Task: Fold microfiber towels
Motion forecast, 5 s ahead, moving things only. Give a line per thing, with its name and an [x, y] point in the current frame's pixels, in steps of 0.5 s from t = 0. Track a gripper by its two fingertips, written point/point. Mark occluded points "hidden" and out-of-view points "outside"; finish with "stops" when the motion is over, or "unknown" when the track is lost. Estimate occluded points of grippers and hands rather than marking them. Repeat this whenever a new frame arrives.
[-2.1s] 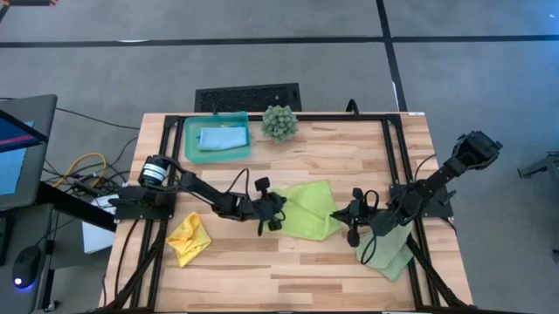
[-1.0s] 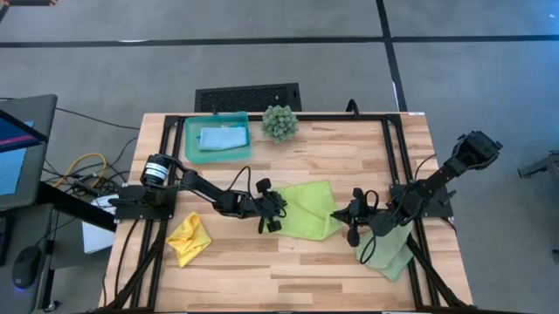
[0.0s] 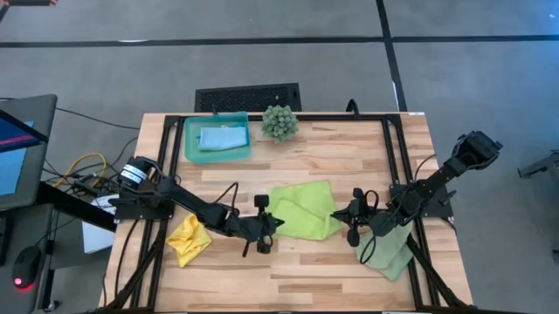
robot's left gripper: [285, 221]/[285, 221] [285, 199]/[286, 202] [286, 198]/[287, 203] [287, 201]/[288, 206] [287, 202]/[288, 205] [282, 195]/[283, 197] [279, 193]/[280, 195] [281, 184]/[282, 186] [287, 185]/[289, 189] [286, 186]/[286, 188] [287, 190]/[287, 190]
robot's right gripper: [331, 215]/[331, 215] [331, 215]/[331, 215] [332, 215]/[332, 214] [332, 215]/[332, 214] [332, 215]/[332, 214] [324, 228]/[324, 228] [318, 239]/[318, 239] [312, 238]/[312, 237] stops

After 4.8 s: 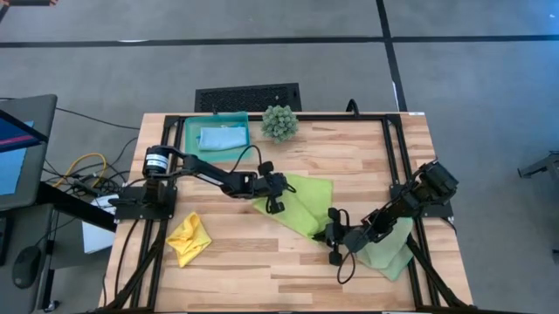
lime green microfiber towel: [299, 204] [298, 205] [298, 211] [296, 221] [295, 231] [293, 212] [295, 181] [297, 195] [297, 201] [293, 210] [289, 219]
robot's left gripper: [285, 186]/[285, 186] [286, 212]/[286, 212] [277, 229]/[277, 229] [272, 242]/[272, 242] [260, 227]/[260, 227] [262, 177]/[262, 177] [269, 179]/[269, 179] [262, 233]/[262, 233] [263, 238]/[263, 238] [261, 244]/[261, 244] [256, 263]/[256, 263]
robot's right gripper: [313, 239]/[313, 238] [313, 239]/[313, 238] [316, 245]/[316, 244] [330, 255]/[330, 254] [336, 251]/[336, 250] [336, 188]/[336, 188] [334, 175]/[335, 174] [332, 227]/[332, 226] [331, 249]/[328, 237] [334, 242]/[334, 241] [341, 267]/[341, 266]

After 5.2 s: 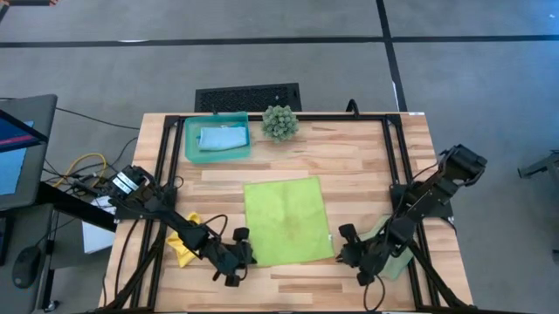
lime green microfiber towel: [287, 222] [289, 223] [292, 227] [297, 226] [298, 213] [299, 207] [299, 206] [299, 204] [299, 203] [297, 199] [298, 195]
robot's left gripper: [256, 262]/[256, 262] [257, 259]/[257, 259] [258, 263]/[258, 263] [262, 247]/[262, 247] [266, 211]/[266, 211] [266, 196]/[266, 196] [264, 195]/[264, 195] [264, 192]/[264, 192] [269, 189]/[269, 189] [261, 179]/[261, 179] [262, 177]/[262, 177]
robot's right gripper: [337, 261]/[336, 259] [332, 256]/[329, 249] [335, 266]/[335, 265] [333, 244]/[333, 244] [331, 209]/[331, 208] [338, 201]/[338, 200] [336, 194]/[336, 193] [336, 194]/[336, 193] [336, 192]/[336, 191] [335, 187]/[335, 187] [335, 183]/[335, 183]

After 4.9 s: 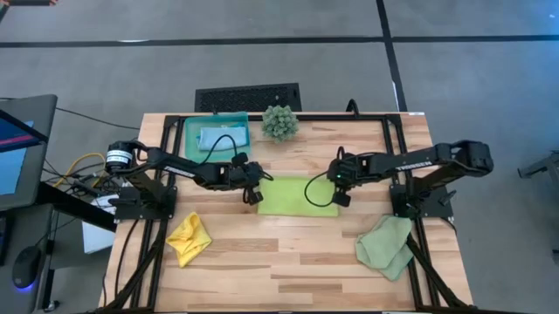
robot's left gripper: [262, 177]/[262, 177] [262, 176]/[262, 176] [261, 175]/[261, 175] [258, 177]/[258, 177] [250, 165]/[254, 172] [261, 179]/[263, 183] [267, 167]/[268, 171] [261, 184]/[262, 187] [266, 170]/[267, 173] [260, 177]/[261, 180] [257, 167]/[258, 170]
robot's right gripper: [335, 182]/[335, 182] [334, 183]/[334, 183] [331, 183]/[331, 182] [329, 180]/[331, 176] [326, 179]/[328, 170] [320, 192]/[321, 190] [318, 197]/[318, 196] [321, 202]/[321, 201] [319, 202]/[319, 201] [325, 220]/[324, 213] [326, 212]/[325, 204]

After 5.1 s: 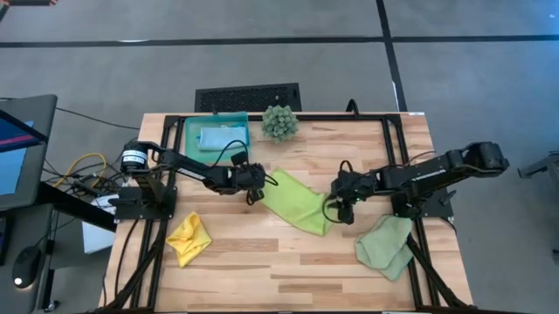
lime green microfiber towel: [298, 201] [299, 201] [300, 204] [302, 207] [302, 208] [302, 208] [302, 208] [303, 208] stops
robot's left gripper: [258, 169]/[259, 172] [260, 172]/[262, 175] [258, 171]/[259, 174] [261, 173]/[262, 176] [270, 196]/[270, 200] [269, 195]/[269, 198] [269, 198]/[269, 201] [268, 197]/[267, 201] [273, 182]/[273, 186] [298, 223]/[297, 226] [301, 244]/[301, 244]
robot's right gripper: [327, 207]/[327, 199] [328, 201]/[330, 196] [330, 216]/[330, 215] [330, 226]/[330, 226] [329, 220]/[329, 220] [338, 225]/[338, 224] [339, 224]/[340, 223] [332, 220]/[334, 214] [337, 223]/[338, 220] [321, 212]/[322, 210] [318, 214]/[318, 211]

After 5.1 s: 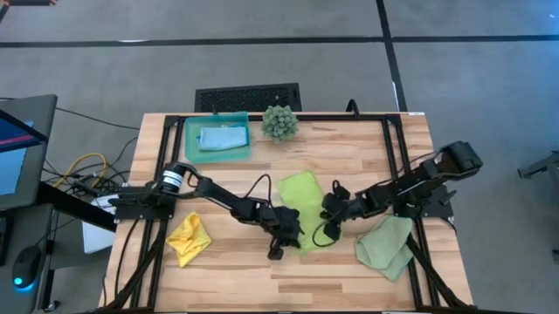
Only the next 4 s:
robot's left gripper: [299, 247]/[299, 247] [298, 221]/[298, 221] [290, 199]/[290, 199] [290, 187]/[290, 187] [285, 172]/[285, 172] [292, 208]/[292, 208] [293, 222]/[293, 222] [292, 228]/[292, 228] [293, 234]/[293, 234]
robot's right gripper: [320, 216]/[321, 213] [314, 210]/[315, 207] [313, 210]/[313, 207] [308, 182]/[309, 180] [314, 169]/[315, 168] [311, 208]/[311, 205] [323, 188]/[326, 181] [320, 219]/[319, 213] [318, 164]/[321, 161]

